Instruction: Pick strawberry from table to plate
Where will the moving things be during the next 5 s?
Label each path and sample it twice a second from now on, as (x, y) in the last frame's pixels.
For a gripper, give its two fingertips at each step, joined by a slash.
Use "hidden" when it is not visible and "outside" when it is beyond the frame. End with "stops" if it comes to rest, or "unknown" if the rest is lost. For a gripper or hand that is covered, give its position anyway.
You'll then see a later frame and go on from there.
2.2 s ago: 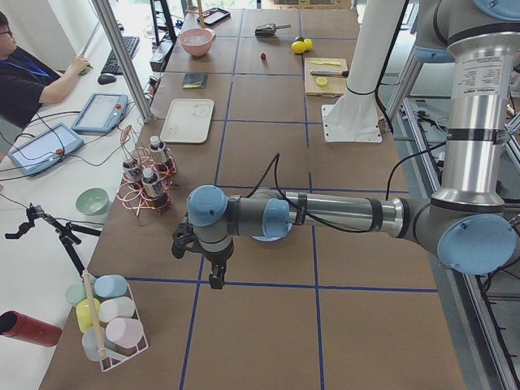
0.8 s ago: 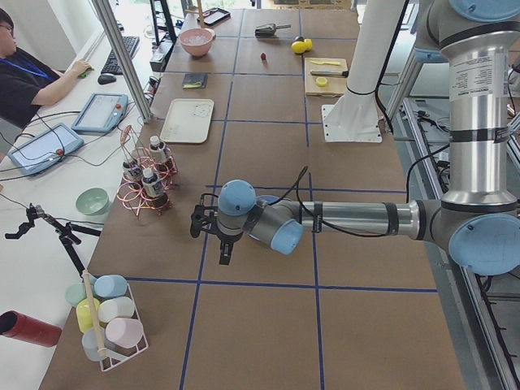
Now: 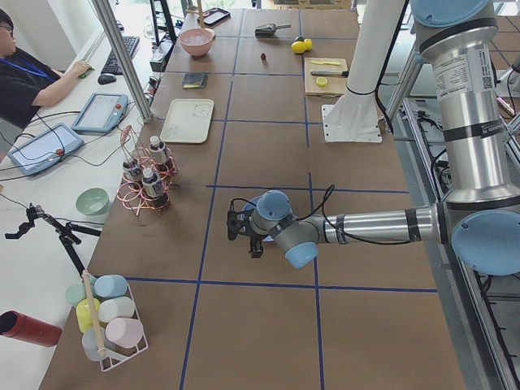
blue plate: (267, 223) (267, 220) (267, 216) (263, 213) (259, 188) (255, 161) (253, 137) (253, 116) (256, 112) (258, 115) (261, 118)
robot's left gripper: (251, 251)/(250, 227) (258, 250)/(256, 227) (262, 249)/(261, 230) (262, 241)/(261, 238) (267, 229)/(267, 228) (266, 197)/(266, 196) (254, 158)/(254, 157) (257, 129)/(257, 128) (267, 129)/(267, 129) (269, 128)/(268, 124) (266, 124)/(261, 108)
robot's right gripper: (253, 7)/(253, 2) (252, 7)/(252, 2) (252, 7)/(252, 3) (252, 7)/(252, 2) (251, 8)/(252, 4) (249, 14)/(250, 10) (246, 29)/(248, 24) (246, 41)/(248, 34) (247, 42)/(249, 36) (249, 43)/(251, 36) (257, 50)/(257, 42)

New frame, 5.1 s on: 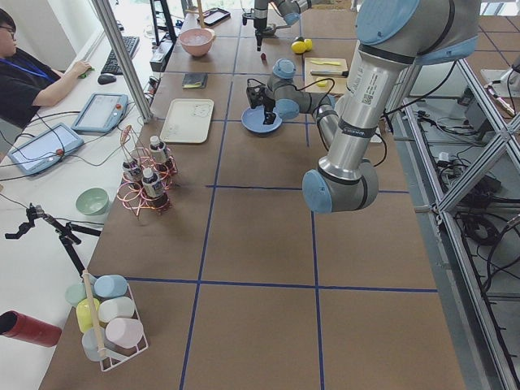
red strawberry: (263, 57) (263, 57) (263, 57) (263, 57) hidden hidden hidden hidden (260, 100) (262, 114) (262, 116)
robot's left gripper: (265, 124)/(260, 107) (260, 123)/(255, 106) (259, 123)/(255, 106) (260, 123)/(255, 106) (260, 123)/(255, 105) (248, 121)/(243, 103) (230, 137)/(229, 119) (213, 172)/(218, 155) (190, 211)/(202, 193) (188, 217)/(200, 198) (187, 217)/(200, 198)
robot's right gripper: (258, 51)/(258, 43) (261, 56)/(260, 48) (261, 58)/(261, 51) (261, 58)/(261, 53) (261, 57)/(261, 54) (259, 49)/(259, 47) (247, 53)/(247, 51) (251, 77)/(251, 75) (257, 102)/(257, 99) (260, 116)/(260, 112) (259, 117)/(259, 114)

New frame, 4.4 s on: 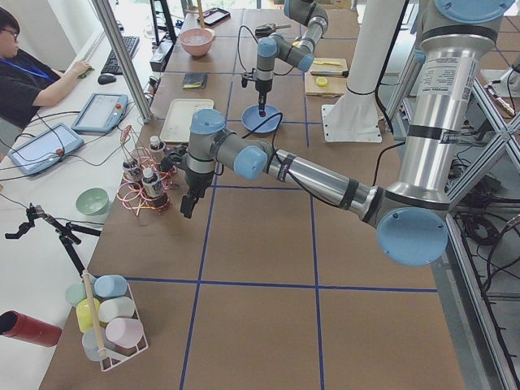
robot's left gripper: (188, 216)/(200, 198) (188, 217)/(200, 198) (187, 217)/(200, 199) (187, 218)/(199, 199) (187, 221)/(200, 202) (187, 246)/(200, 223) (201, 285)/(211, 257) (214, 292)/(222, 262) stops
robot's right gripper: (259, 114)/(259, 111) (259, 117)/(259, 114) (259, 118)/(259, 113) (258, 116)/(260, 106) (256, 84)/(256, 73) (248, 44)/(246, 34) (250, 13)/(246, 7) (254, 3)/outside (261, 3)/outside stops

